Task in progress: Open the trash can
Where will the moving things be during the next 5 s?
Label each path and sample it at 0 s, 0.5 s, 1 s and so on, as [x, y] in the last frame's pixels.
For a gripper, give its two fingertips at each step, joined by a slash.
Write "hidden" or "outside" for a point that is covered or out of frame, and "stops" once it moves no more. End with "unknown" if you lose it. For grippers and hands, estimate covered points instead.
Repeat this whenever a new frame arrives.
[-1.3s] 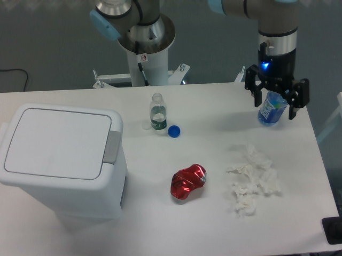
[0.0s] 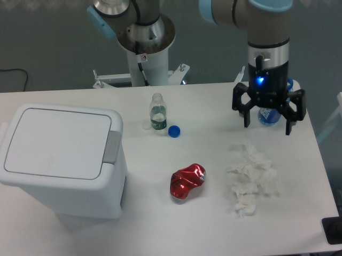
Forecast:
white trash can lid: [58, 143] [58, 143] [58, 143] [58, 143] [58, 143] [58, 143] [58, 143] [58, 143] [47, 137] [32, 129] [18, 121]
gripper: [287, 132]/[249, 126] [271, 146]/[229, 144] [246, 150]/[204, 153] [208, 155]/[167, 160] [174, 151]/[133, 154] [162, 145]/[122, 146] [160, 146]/[120, 147] stops

